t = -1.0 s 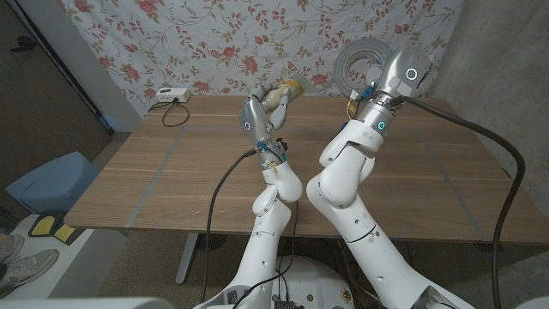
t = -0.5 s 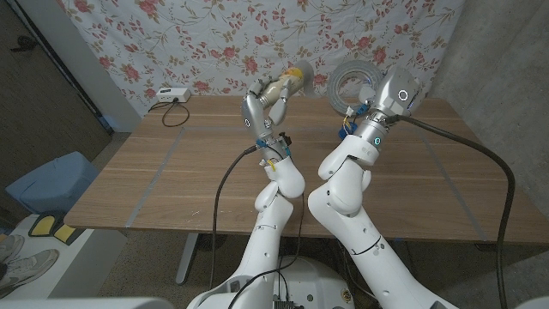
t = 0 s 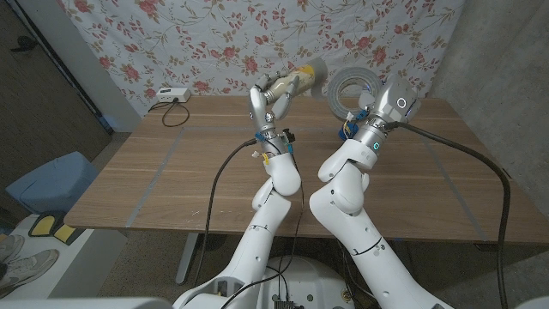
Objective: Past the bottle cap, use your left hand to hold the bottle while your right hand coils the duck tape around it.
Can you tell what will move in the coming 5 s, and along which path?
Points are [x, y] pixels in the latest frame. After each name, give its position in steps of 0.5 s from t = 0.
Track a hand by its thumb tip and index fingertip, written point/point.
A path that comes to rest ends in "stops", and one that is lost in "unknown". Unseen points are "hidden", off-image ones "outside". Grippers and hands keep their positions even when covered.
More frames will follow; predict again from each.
plastic bottle with yellow label: [293, 83] [301, 95] [297, 98] [289, 97] [284, 96] [287, 97] [293, 98] [292, 101] [288, 106] [291, 102] [295, 99]
gray duct tape roll: [355, 94] [359, 94] [364, 90] [361, 91] [351, 96] [341, 98] [332, 99] [329, 93] [328, 92] [331, 89] [336, 87]
left robot hand: [297, 78]/[282, 73] [300, 88]/[287, 84] [286, 93]/[279, 93] [276, 99]/[275, 95] [270, 103]/[272, 97] [274, 104]/[275, 98] [281, 106]/[280, 100] [286, 109]/[284, 103] [286, 111]/[284, 105] [289, 110]/[284, 102] [283, 98]/[273, 91]
right robot hand: [364, 94]/[378, 82] [368, 93]/[383, 82] [373, 92]/[388, 80] [371, 94]/[385, 80] [361, 96]/[375, 82] [350, 97]/[364, 84] [340, 97]/[353, 85] [337, 91]/[349, 75] [334, 84]/[346, 70] [339, 81]/[351, 67] [344, 78]/[357, 66]

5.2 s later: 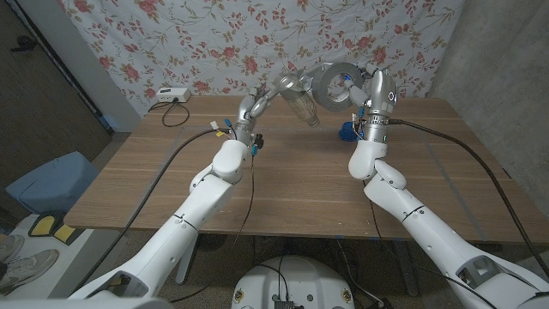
plastic bottle with yellow label: [298, 99] [306, 110] [315, 128] [322, 152] [328, 170] [338, 174] [346, 169] stops
gray duct tape roll: [338, 87] [340, 94] [342, 108] [344, 128] [347, 144] [352, 149] stops
left robot hand: [277, 90]/[264, 84] [273, 91]/[251, 76] [268, 93]/[242, 72] [266, 95]/[240, 72] [266, 96]/[242, 73] [266, 97]/[241, 74] [265, 98]/[241, 72] [261, 98]/[237, 72] [255, 99]/[232, 76] [246, 101]/[228, 81] [242, 101]/[226, 83]
right robot hand: [347, 78]/[359, 66] [347, 86]/[361, 76] [347, 99]/[361, 89] [347, 119]/[359, 106] [351, 134]/[359, 121] [354, 139]/[361, 127] [357, 138]/[365, 125] [348, 130]/[357, 120] [341, 110]/[346, 104] [344, 97]/[349, 93] [347, 91]/[352, 88]

